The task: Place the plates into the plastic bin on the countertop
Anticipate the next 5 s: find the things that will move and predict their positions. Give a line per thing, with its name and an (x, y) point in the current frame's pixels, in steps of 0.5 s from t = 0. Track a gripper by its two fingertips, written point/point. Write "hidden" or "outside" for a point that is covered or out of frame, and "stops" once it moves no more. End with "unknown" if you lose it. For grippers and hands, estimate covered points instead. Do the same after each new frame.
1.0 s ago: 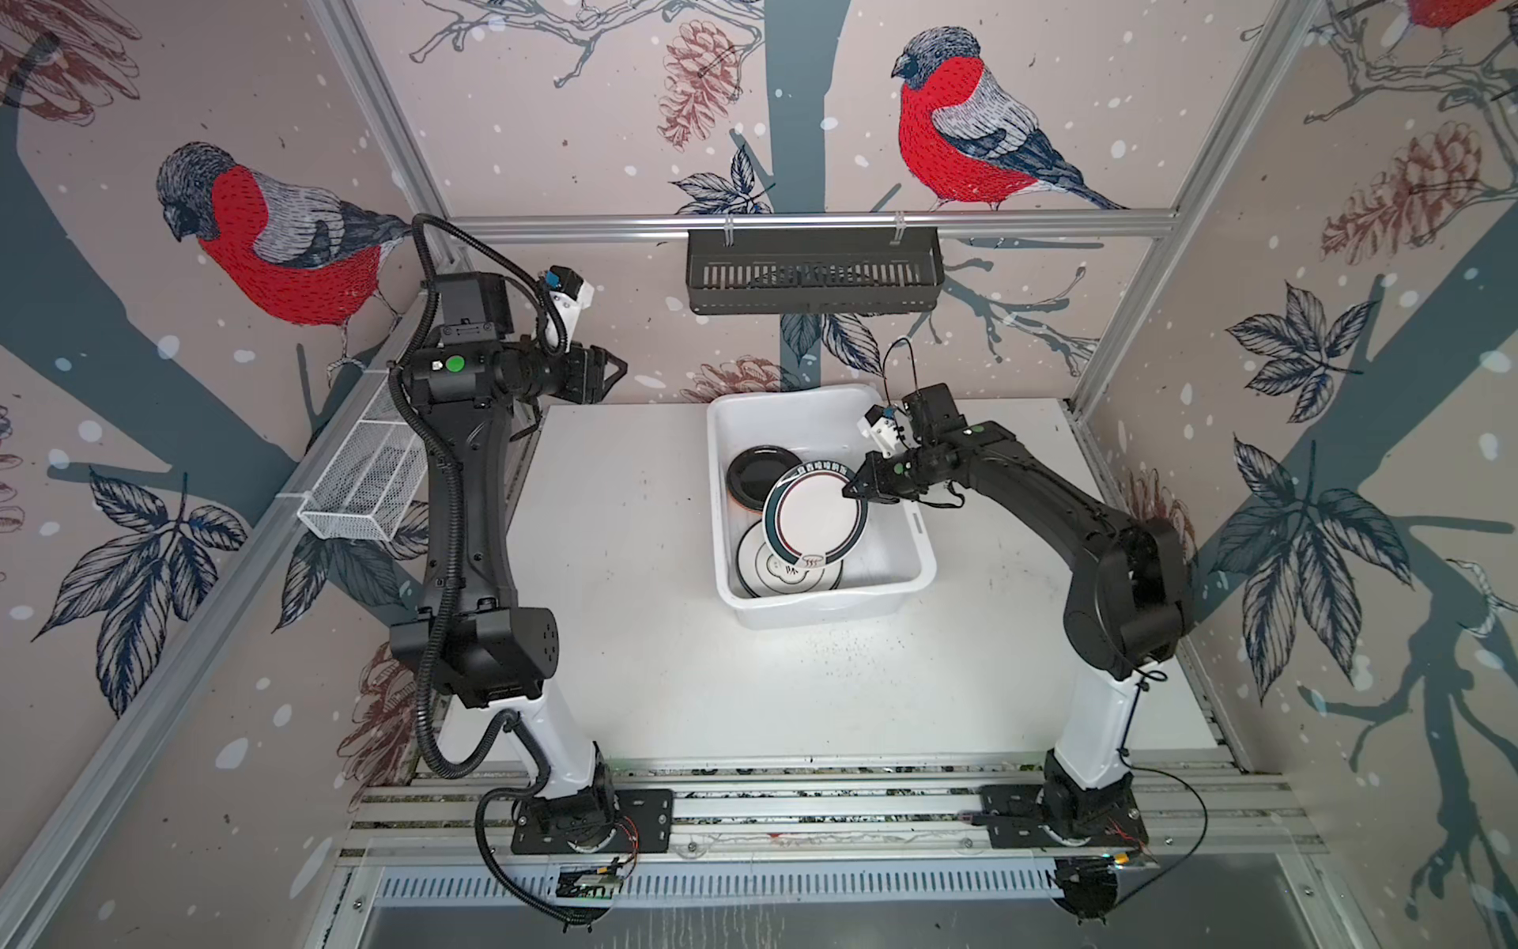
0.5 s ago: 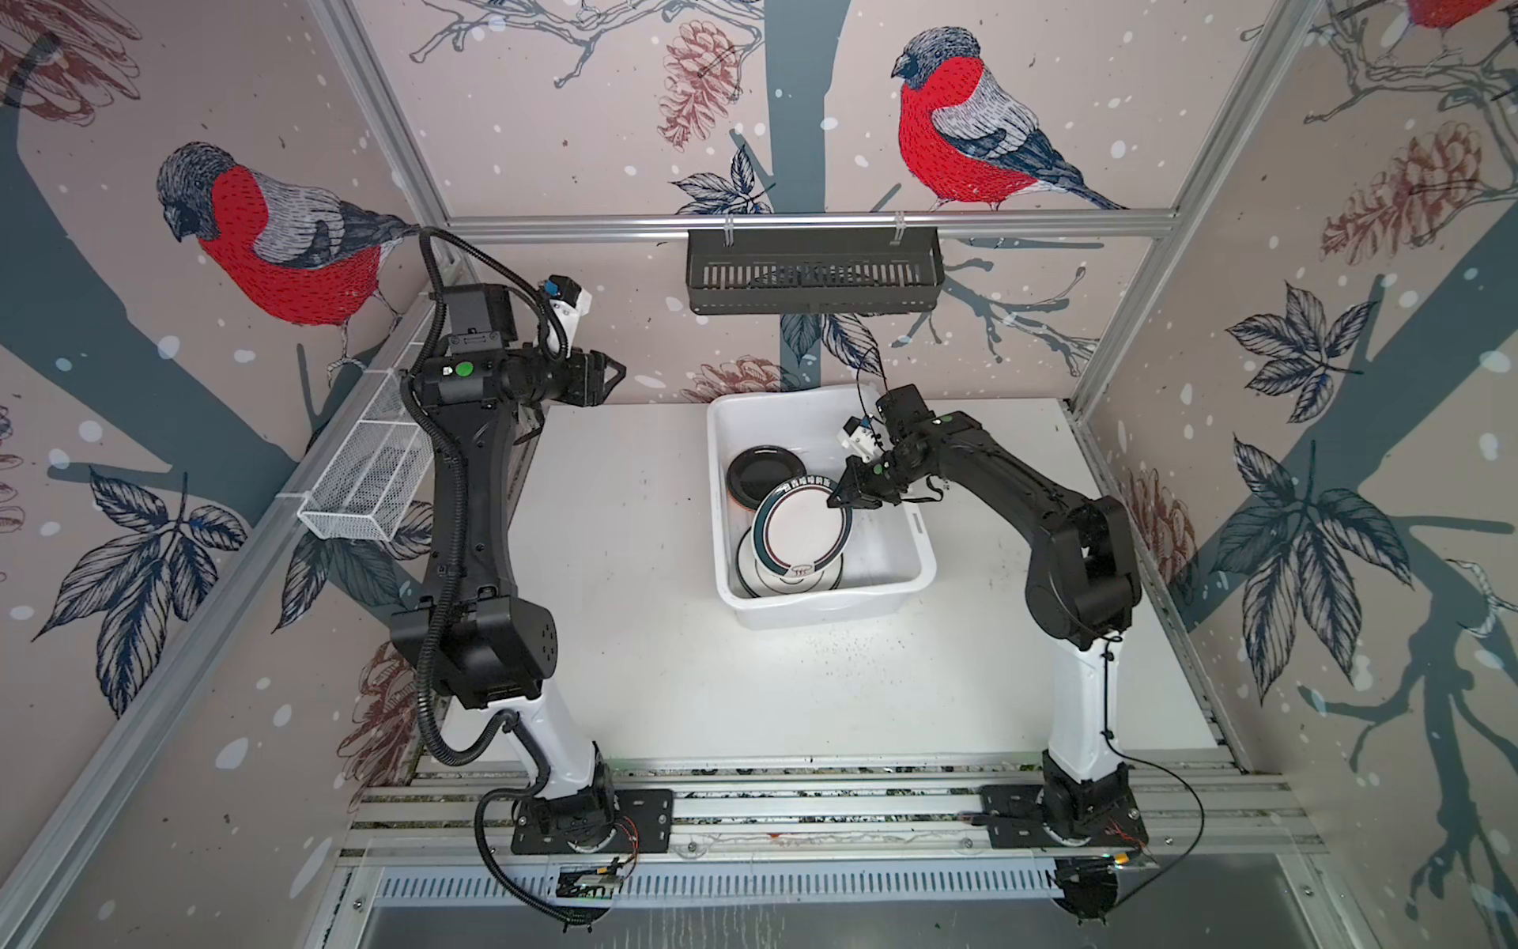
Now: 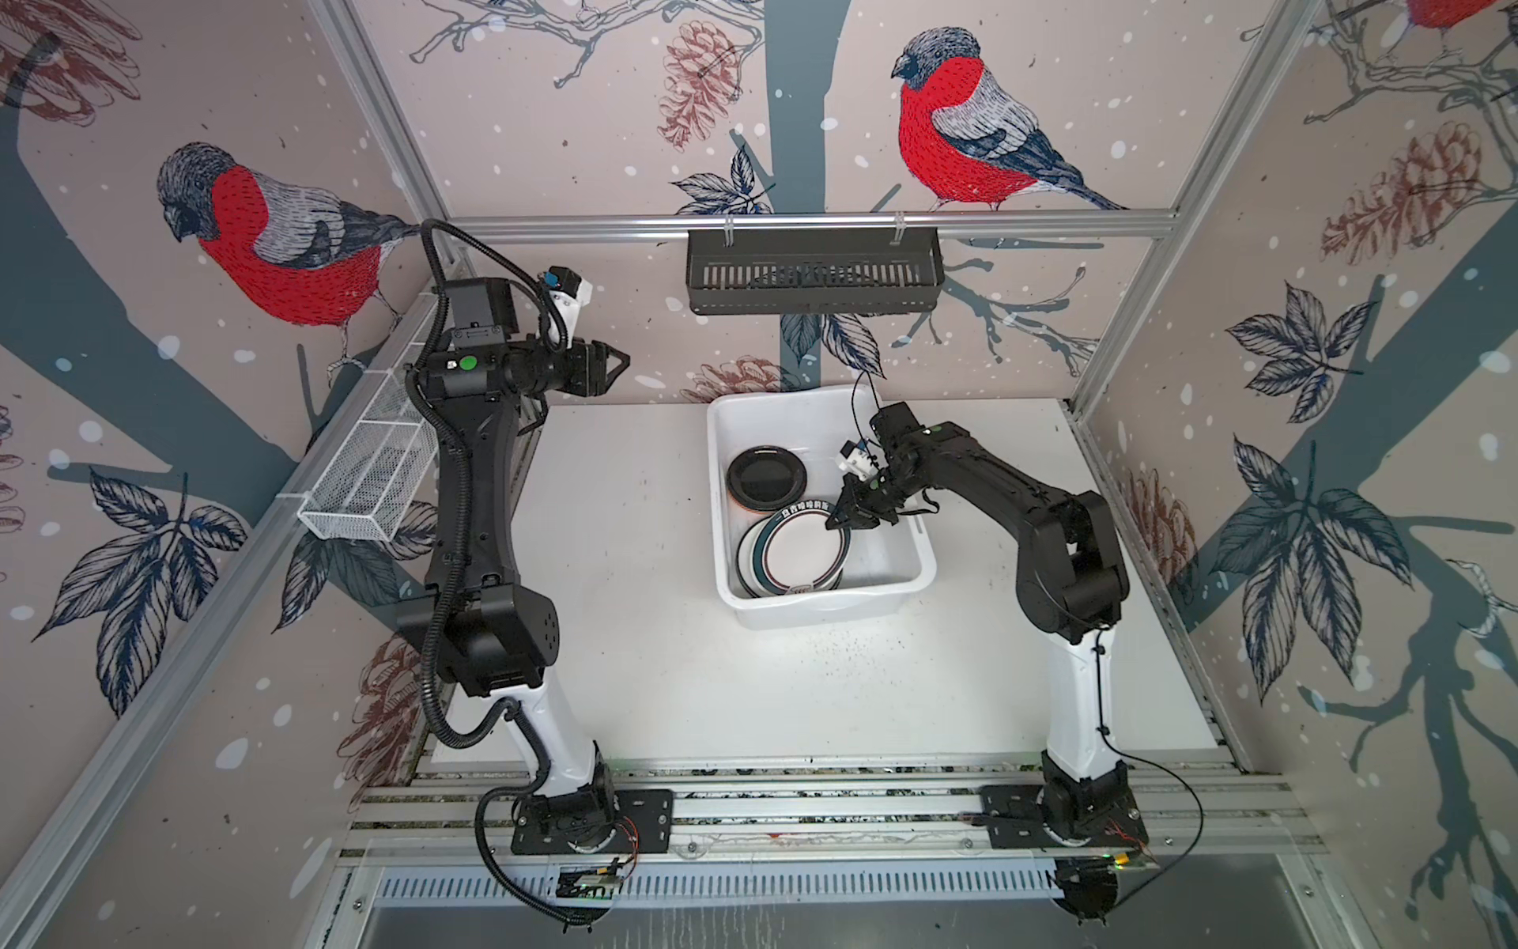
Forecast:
robot's right gripper: (827, 527)/(829, 527) (822, 535)/(824, 536) (824, 537)/(825, 537) (828, 525)/(830, 526) (826, 523)/(827, 524) (827, 525)/(831, 526) (827, 530)/(833, 532) (828, 533)/(836, 536) (827, 534)/(836, 537) (829, 529)/(842, 532) (834, 494)/(849, 496)

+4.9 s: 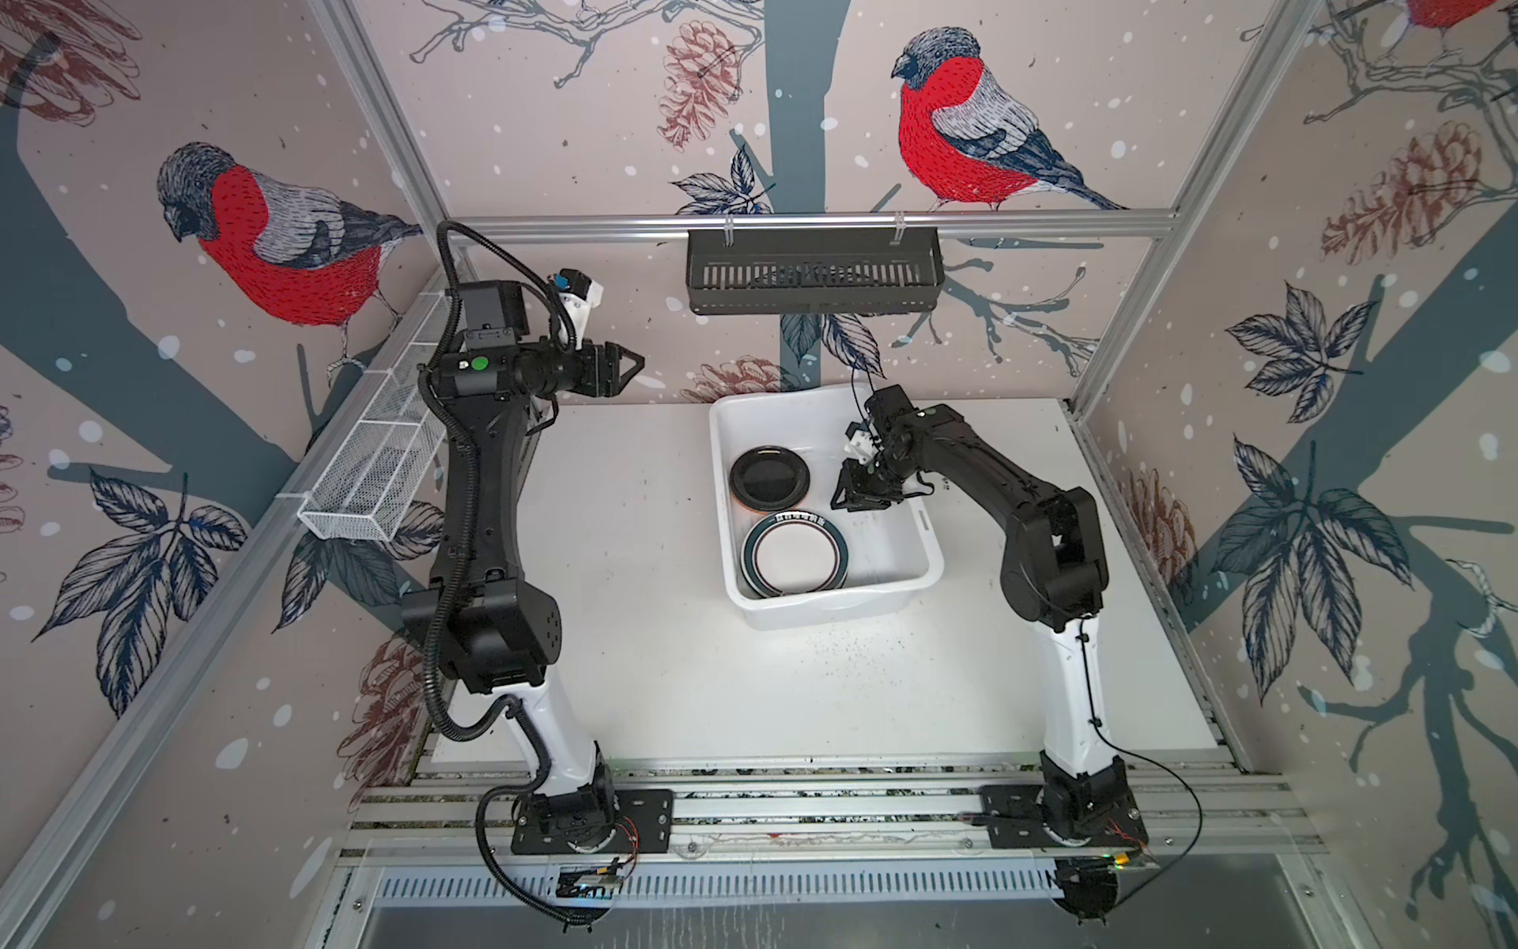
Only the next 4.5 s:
robot's left gripper: (608, 355)/(642, 361) (597, 366)/(636, 371) (593, 377)/(635, 382) (584, 394)/(638, 395) (562, 463)/(619, 456) (572, 514)/(628, 506) (579, 535)/(634, 528) (577, 544)/(633, 539) (580, 563)/(637, 558) (579, 558)/(636, 554)
robot's right gripper: (832, 506)/(846, 508) (849, 441)/(869, 443) (826, 462)/(845, 464) (827, 452)/(852, 452) (881, 438)/(914, 442) (982, 431)/(1029, 447) (1008, 481)/(1061, 496) (1028, 482)/(1083, 497) (1029, 531)/(1086, 548) (1004, 522)/(1062, 532)

